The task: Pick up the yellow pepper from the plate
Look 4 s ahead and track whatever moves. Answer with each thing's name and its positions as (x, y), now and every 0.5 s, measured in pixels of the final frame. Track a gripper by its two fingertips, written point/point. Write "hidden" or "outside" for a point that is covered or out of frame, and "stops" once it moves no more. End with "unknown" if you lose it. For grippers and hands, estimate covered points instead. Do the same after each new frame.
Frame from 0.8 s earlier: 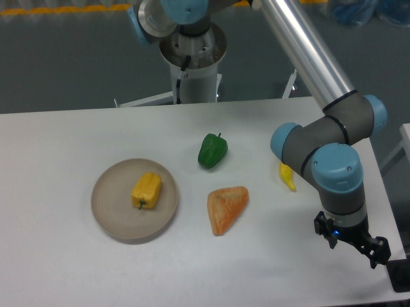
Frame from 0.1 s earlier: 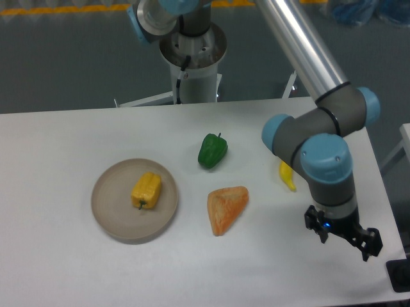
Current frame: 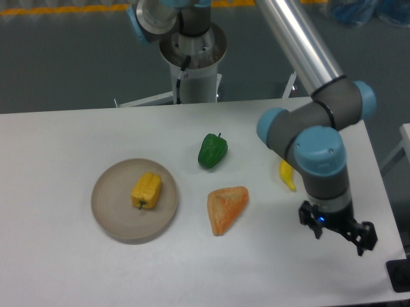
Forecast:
yellow bell pepper: (146, 191) (146, 191) (146, 191) (146, 191) (146, 191) (146, 191) (156, 194) (199, 188) (241, 177)
gripper: (363, 253)/(323, 238) (293, 198)/(255, 191) (199, 177)/(164, 170) (165, 184)/(132, 175) (162, 188)/(131, 179) (156, 190)/(140, 185) (155, 193)/(144, 190) (213, 188)/(201, 185) (258, 173)/(246, 169)

